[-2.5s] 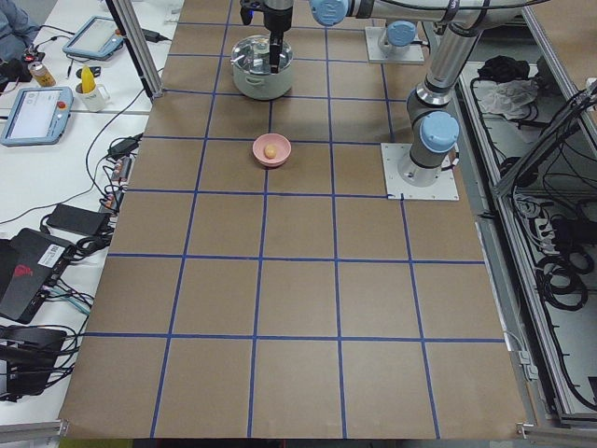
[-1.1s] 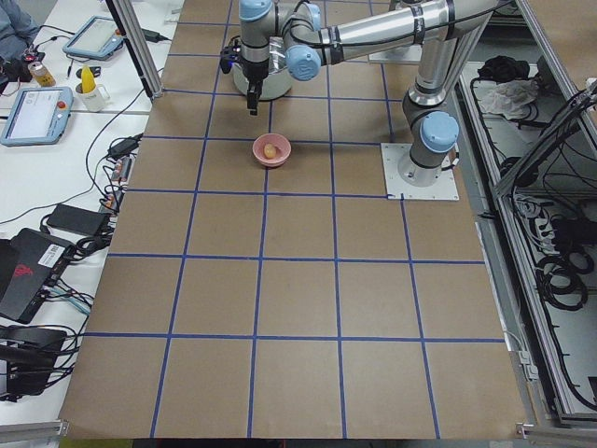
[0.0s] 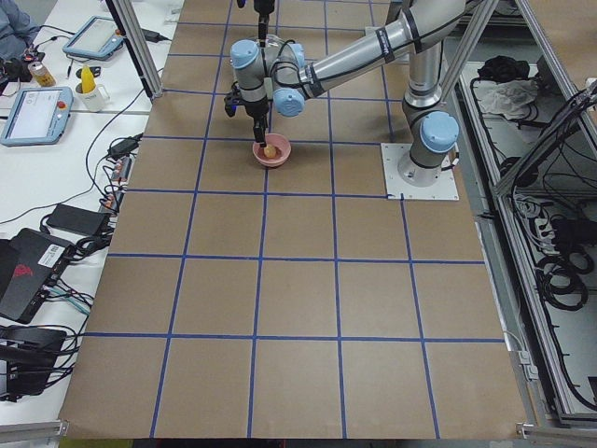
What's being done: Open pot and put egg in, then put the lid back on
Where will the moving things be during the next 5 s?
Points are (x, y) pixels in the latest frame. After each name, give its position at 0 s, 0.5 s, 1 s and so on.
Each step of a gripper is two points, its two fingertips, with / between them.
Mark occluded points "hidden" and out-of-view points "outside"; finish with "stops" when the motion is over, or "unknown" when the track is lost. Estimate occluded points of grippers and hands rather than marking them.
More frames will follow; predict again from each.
glass pot lid: (261, 53) (261, 53) (261, 53) (261, 53) (261, 53) (261, 53) (271, 21) (278, 8) (283, 3) stops
robot's left gripper: (263, 146)/(265, 128) (273, 150)/(273, 133) (275, 153)/(276, 136) (275, 155)/(276, 138) (274, 155)/(277, 138) (265, 154)/(267, 136) (267, 154)/(269, 137) (268, 155)/(270, 138) (268, 157)/(270, 140) stops
robot's right gripper: (264, 47)/(267, 34) (264, 48)/(266, 35) (263, 48)/(266, 36) (261, 50)/(264, 38) (261, 49)/(264, 39) (262, 47)/(264, 41) (269, 20)/(271, 13) outside outside stops

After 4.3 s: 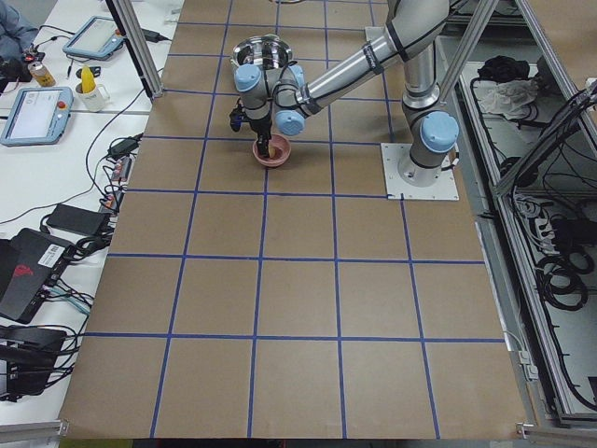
brown egg: (270, 151) (270, 152) (270, 152) (269, 152) (268, 151) (267, 150) (264, 129) (261, 100) (259, 76) (263, 68) (267, 60)
robot's left gripper: (268, 157)/(270, 140) (267, 159)/(270, 142) (267, 160)/(269, 144) (267, 160)/(269, 148) (267, 161)/(269, 149) (266, 160)/(268, 147) (261, 151)/(263, 139) (257, 125)/(258, 113) (258, 76)/(259, 65) (263, 60)/(264, 48) (268, 56)/(268, 43)

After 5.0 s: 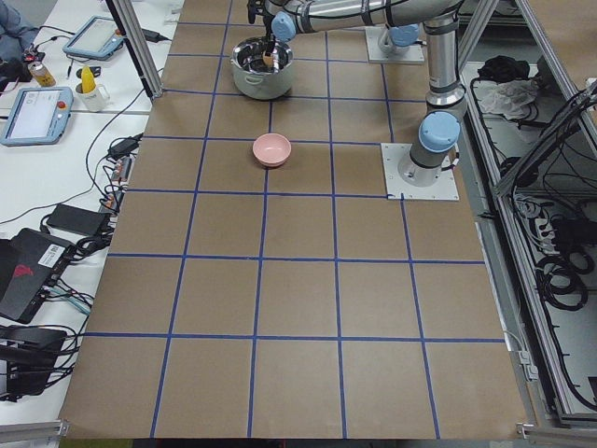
glass pot lid: hidden hidden hidden (278, 5) (273, 20) (268, 35) (263, 50) (264, 52) stops
robot's left gripper: (268, 56)/(268, 42) (275, 44)/(276, 27) (272, 67)/(274, 50) (274, 82)/(277, 65) (281, 82)/(281, 63) (287, 76)/(286, 57) (286, 71)/(286, 52) (283, 70)/(283, 52) stops
robot's right gripper: outside outside outside outside (270, 20)/(268, 13) (266, 35)/(263, 28) (265, 44)/(262, 37) (268, 45)/(265, 39) (267, 46)/(265, 40) stops

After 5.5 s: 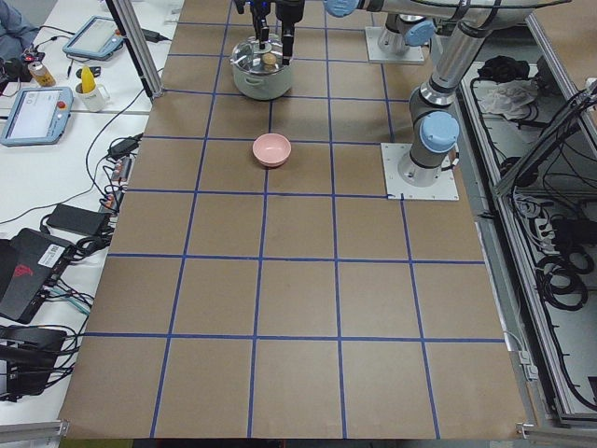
robot's right gripper: (264, 49)/(261, 43) (263, 48)/(260, 41) (262, 48)/(259, 41) (263, 48)/(260, 42) (264, 50)/(260, 43) (265, 50)/(261, 43) (266, 50)/(262, 43) (268, 41)/(262, 29) (277, 8)/outside outside outside

